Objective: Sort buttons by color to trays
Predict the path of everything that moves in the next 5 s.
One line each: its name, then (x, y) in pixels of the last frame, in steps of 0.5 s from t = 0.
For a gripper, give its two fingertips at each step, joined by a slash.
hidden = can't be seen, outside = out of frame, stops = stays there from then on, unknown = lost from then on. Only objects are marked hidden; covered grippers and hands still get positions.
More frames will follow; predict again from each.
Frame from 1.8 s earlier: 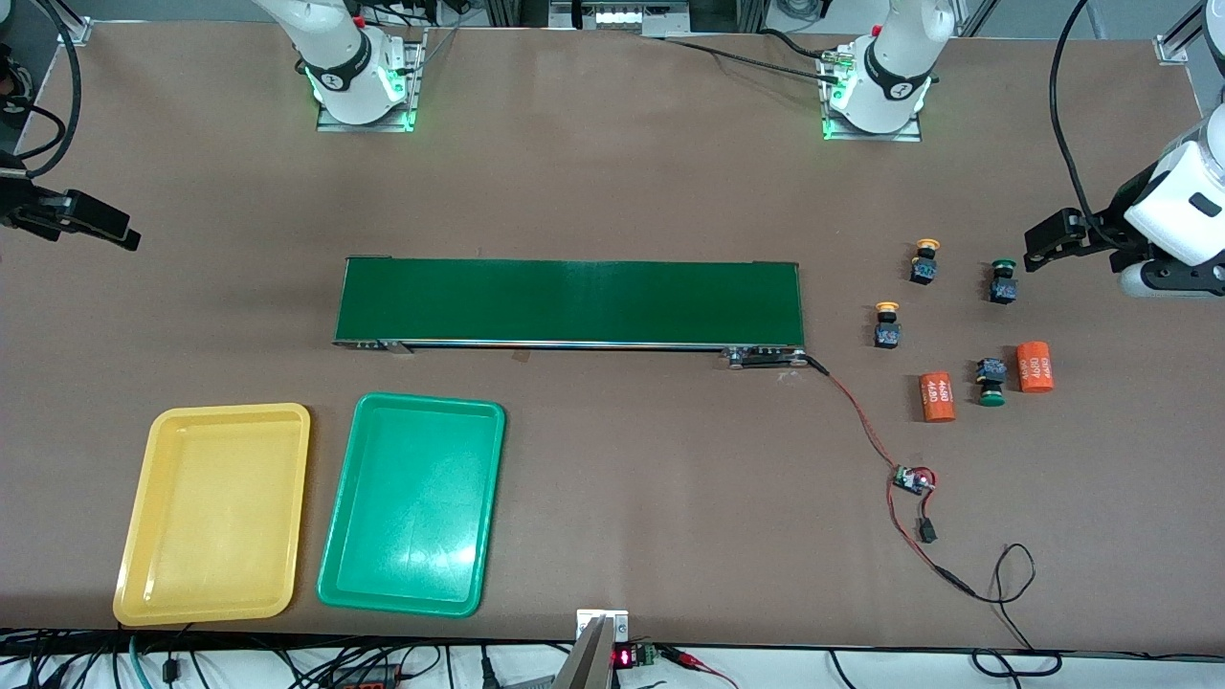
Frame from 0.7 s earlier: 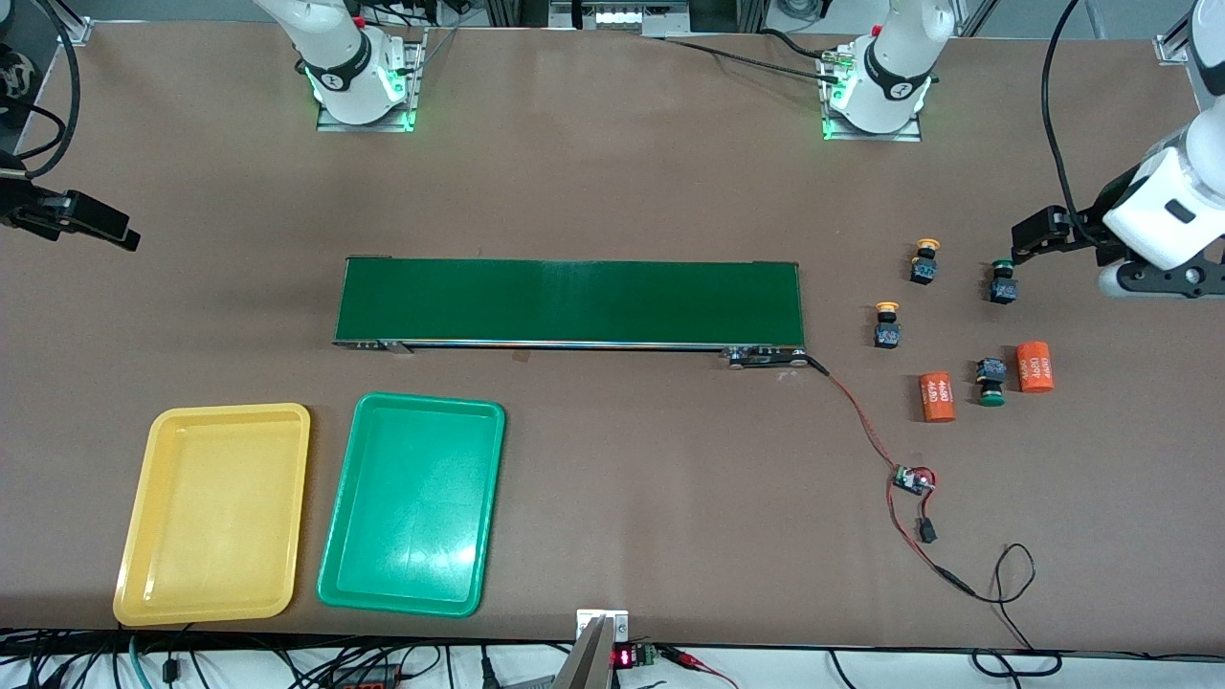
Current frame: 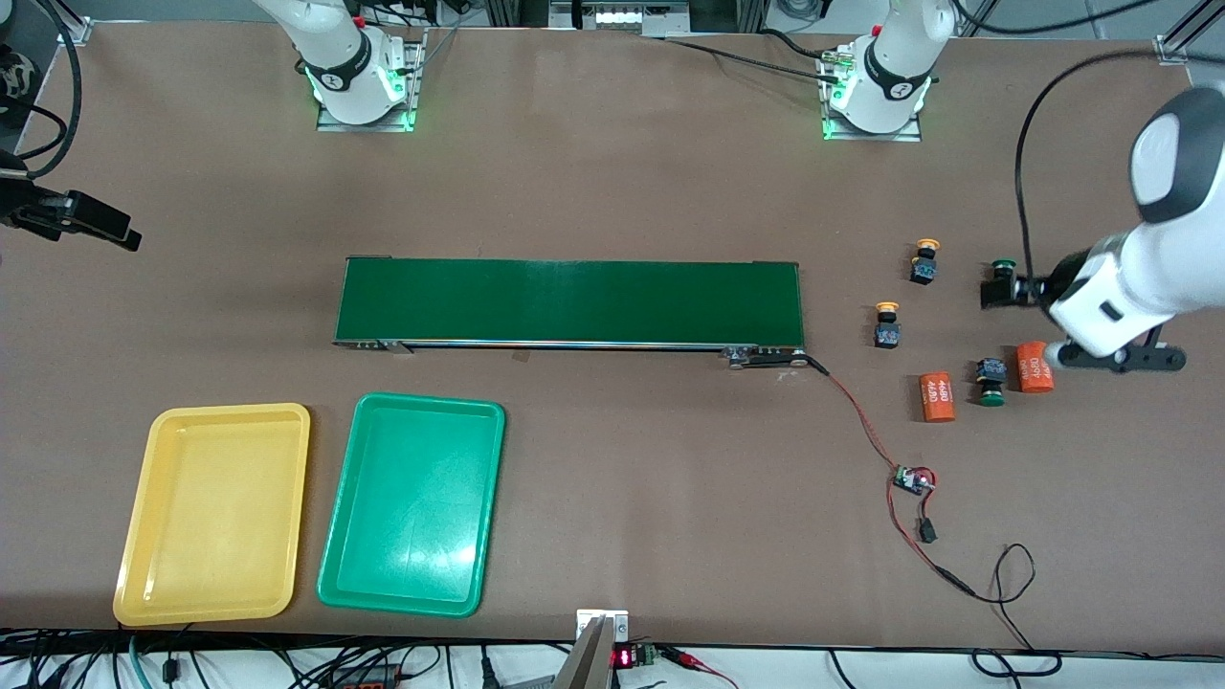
orange cylinder: (938, 396) (938, 396) (938, 396) (938, 396) (942, 398) (928, 387) hidden (764, 320) (749, 303) (739, 291) (740, 294)
robot's left gripper: (985, 301)/(1053, 303) (947, 373)/(1005, 374) (931, 399)/(985, 401) (916, 401)/(965, 403) (922, 399)/(949, 400) (934, 400)/(963, 404) (839, 347)/(865, 362) (782, 309)/(793, 336) (743, 285)/(744, 312) stops

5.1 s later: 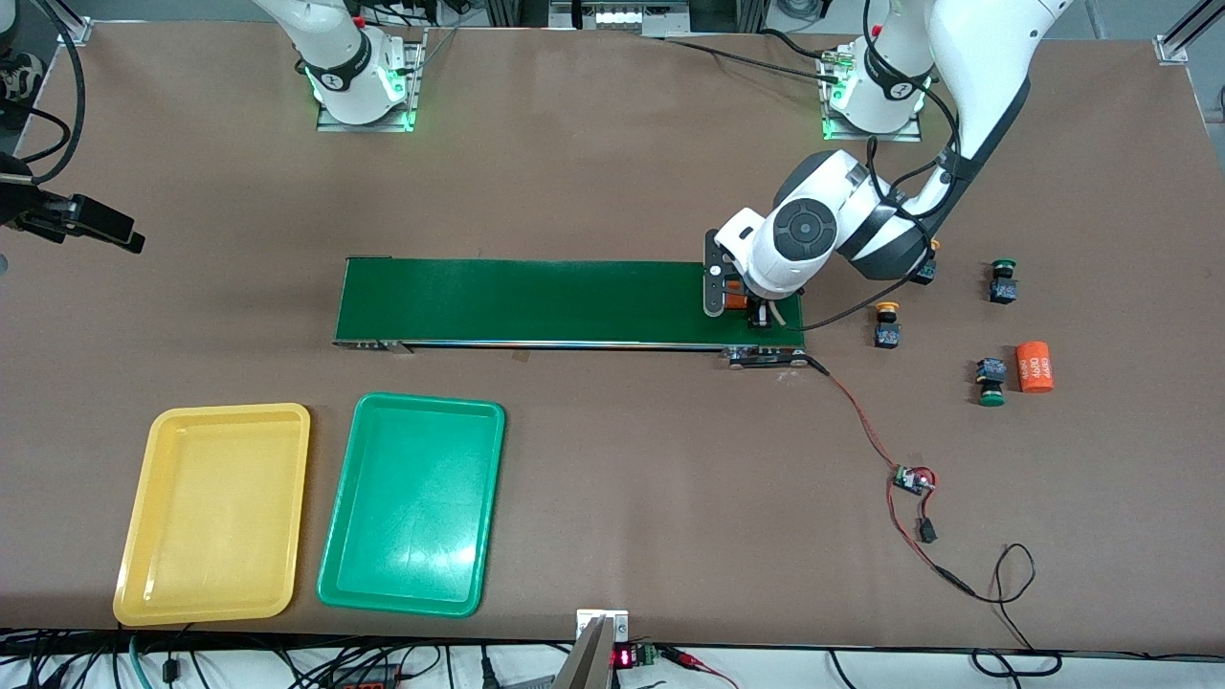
orange cylinder: (741, 295) (739, 295) (728, 296) (717, 297) (705, 297) (694, 297) (683, 297) (672, 297) (660, 297) (649, 297) (639, 297)
yellow push button: (886, 325) (886, 325) (886, 325) (886, 325) (886, 325) (886, 325) (886, 325) (886, 325) (886, 325) (855, 316) (819, 304)
robot's left gripper: (749, 278)/(750, 314) (758, 260)/(763, 312) (783, 269)/(819, 315) (866, 325)/(927, 353) (950, 367)/(1013, 371) (895, 336)/(949, 334) (871, 307)/(923, 308) (863, 322)/(910, 325) (869, 335)/(891, 337) (887, 343)/(910, 345) (806, 317)/(830, 319)

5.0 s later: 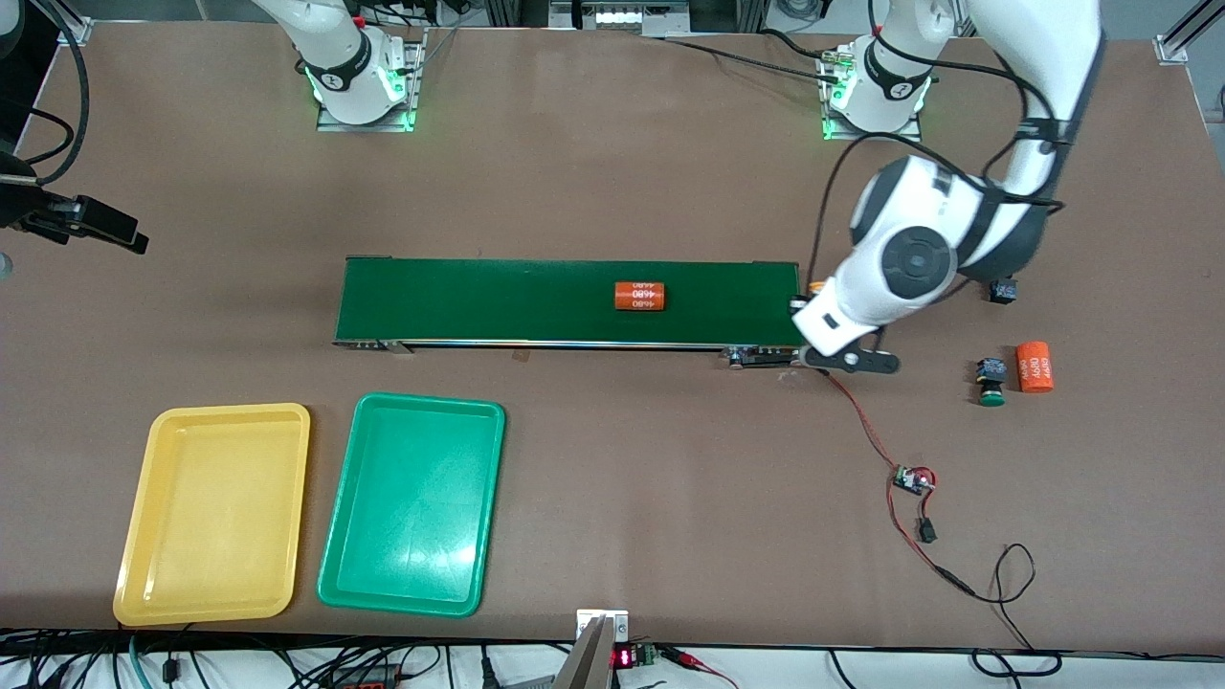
orange cylinder: (639, 297) (626, 297) (616, 297) (605, 295) (593, 295) (582, 295) (570, 295) (558, 295) (546, 295) (535, 295) (522, 295)
yellow push button: (819, 304) (769, 306) (751, 305) (740, 304) (729, 304) (718, 304) (706, 304) (694, 304) (683, 304) (671, 304) (659, 304)
yellow push button: hidden hidden hidden (925, 262) (925, 262) (925, 262) (925, 262) (925, 262) (923, 266) (891, 282) (820, 289)
robot's left gripper: (807, 318)/(831, 320) (765, 315)/(788, 317) (737, 312)/(774, 314) (773, 292)/(831, 293) (874, 265)/(929, 271) (898, 256)/(949, 261) (902, 264)/(952, 272) (905, 270)/(942, 276) (912, 273)/(934, 276) (879, 291)/(902, 293) (808, 309)/(832, 309)
robot's right gripper: (70, 238)/(141, 247) (70, 238)/(141, 247) (70, 238)/(141, 247) (70, 238)/(141, 247) (71, 238)/(142, 247) (71, 238)/(142, 247) (71, 238)/(142, 247) (73, 238)/(144, 247) (91, 242)/(159, 248) (123, 232)/(188, 238) (248, 224)/(310, 230)

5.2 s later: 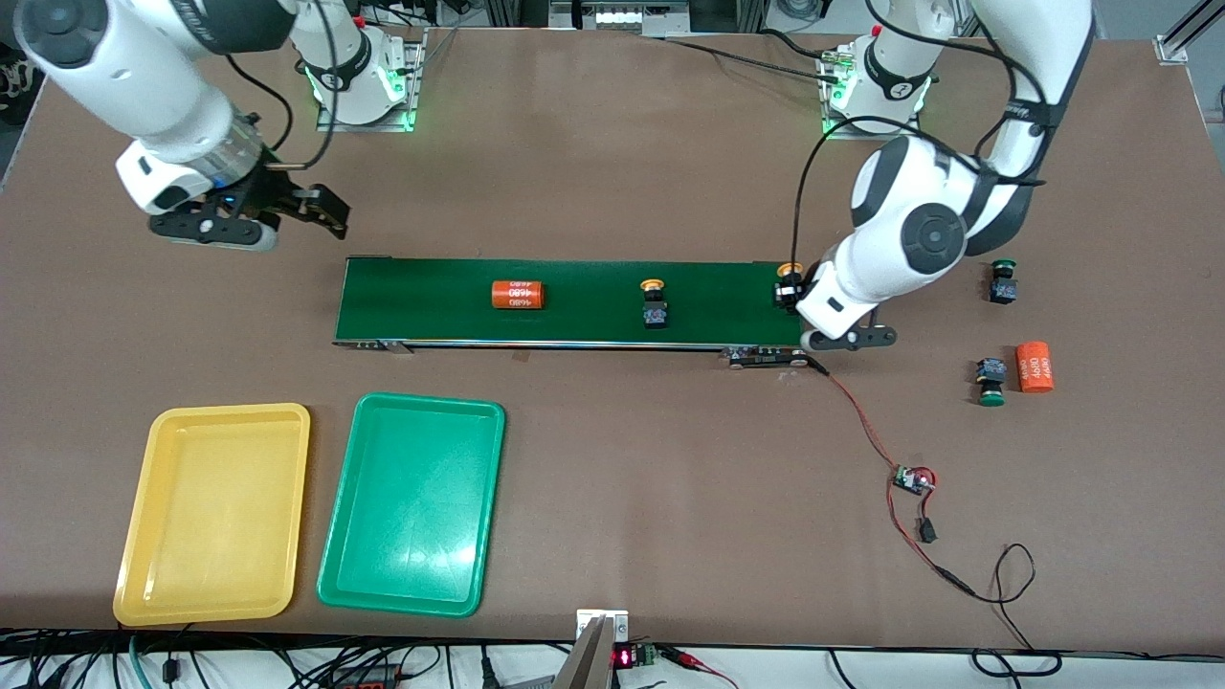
orange cylinder: (517, 295) (505, 295) (494, 295) (482, 293) (471, 293) (459, 293) (448, 293) (438, 293) (425, 293) (413, 293) (402, 293)
yellow push button: (655, 304) (641, 304) (630, 304) (618, 302) (607, 302) (595, 302) (584, 302) (572, 302) (561, 302) (549, 302) (538, 300)
yellow push button: (789, 287) (762, 291) (752, 299) (743, 299) (733, 299) (720, 299) (708, 299) (698, 299) (685, 299) (676, 297) (664, 297)
orange cylinder: (1035, 367) (1035, 367) (1035, 367) (1035, 367) (1035, 367) hidden (1035, 367) (1035, 367) (1036, 367) (1044, 371) (969, 348)
robot's left gripper: (781, 303)/(804, 301) (754, 305)/(776, 304) (741, 313)/(784, 311) (807, 308)/(860, 302) (950, 312)/(1009, 315) (976, 362)/(1037, 370) (1020, 367)/(1081, 377) (1021, 369)/(1079, 376) (1025, 369)/(1056, 373) (1029, 373)/(1060, 378) (951, 343)/(981, 357)
robot's right gripper: (279, 227)/(341, 234) (335, 234)/(395, 241) (352, 239)/(411, 246) (382, 249)/(440, 253) (400, 262)/(457, 262) (401, 264)/(458, 262) (417, 266)/(473, 263) (452, 271)/(505, 267) stops

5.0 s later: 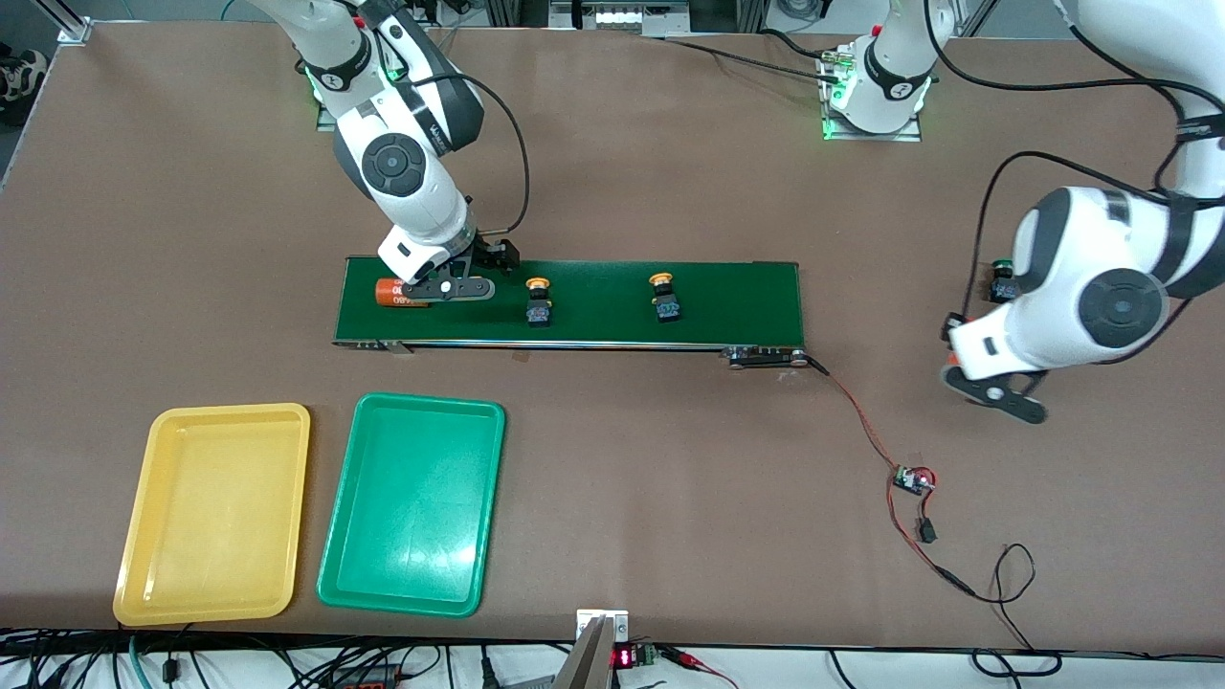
orange cylinder: (402, 293) (391, 293) (378, 291) (367, 291) (356, 291) (344, 289) (309, 294) (290, 297) stops
yellow push button: (538, 300) (527, 300) (516, 300) (505, 300) (494, 300) (483, 301) (325, 354) (218, 403) (202, 450) (213, 472) (214, 475)
yellow push button: (664, 297) (653, 297) (641, 297) (629, 297) (618, 297) (607, 297) (595, 295) (583, 295) (571, 295) (559, 295) (548, 295)
orange cylinder: (970, 348) (871, 333) (799, 321) (752, 311) (737, 304) (725, 302) (713, 301) (701, 300) (690, 300) (678, 300) (667, 300)
robot's left gripper: (952, 343)/(982, 358) (858, 319)/(877, 343) (791, 315)/(798, 343) (755, 291)/(759, 318) (737, 281)/(741, 323) (753, 269)/(766, 320) (826, 287)/(867, 329) (917, 322)/(973, 337) (977, 371)/(1031, 378) (968, 379)/(1020, 389) (977, 371)/(1001, 376)
robot's right gripper: (452, 276)/(504, 274) (450, 279)/(502, 278) (463, 290)/(515, 290) (462, 298)/(513, 298) (465, 301)/(513, 301) (472, 311)/(494, 311) (347, 356)/(373, 359) (182, 396)/(210, 397) (196, 458)/(222, 459) (200, 476)/(232, 477) (194, 464)/(253, 464)

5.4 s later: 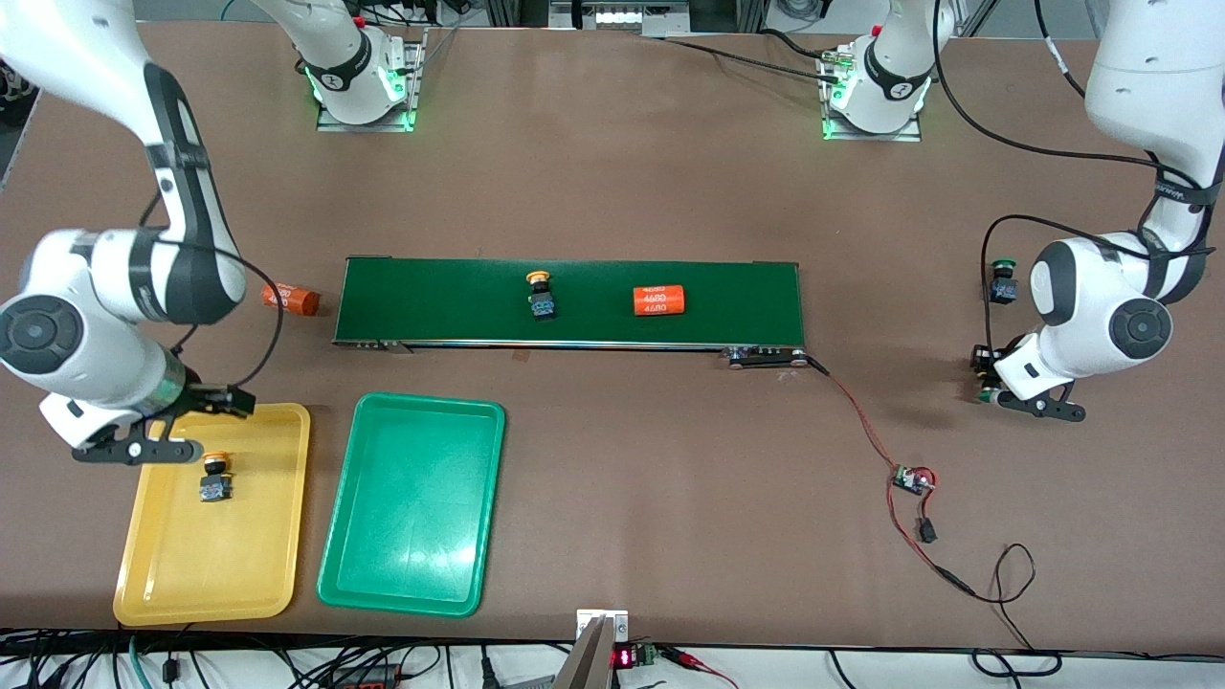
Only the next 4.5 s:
yellow push button: (540, 295) (528, 295) (517, 295) (504, 294) (492, 293) (481, 293) (471, 293) (457, 293) (447, 293) (383, 331)
orange cylinder: (658, 300) (647, 300) (636, 300) (622, 300) (611, 299) (599, 299) (588, 299) (576, 299) (564, 299) (553, 299)
green push button: (992, 379) (919, 360) (796, 322) (738, 308) (731, 308) (720, 308) (708, 308) (697, 308) (685, 308) (674, 308)
robot's left gripper: (977, 367)/(1000, 372) (910, 343)/(932, 350) (782, 306)/(804, 309) (727, 295)/(748, 296) (720, 296)/(759, 298) (781, 311)/(836, 308) (940, 316)/(995, 318) (985, 284)/(1044, 291) stops
robot's right gripper: (175, 412)/(240, 414) (205, 330)/(269, 334) (297, 298)/(360, 299) (389, 284)/(445, 288) (421, 274)/(475, 276) (434, 274)/(487, 273) (435, 290)/(487, 287) (427, 303)/(474, 301) (439, 307)/(461, 306) (369, 345)/(393, 347)

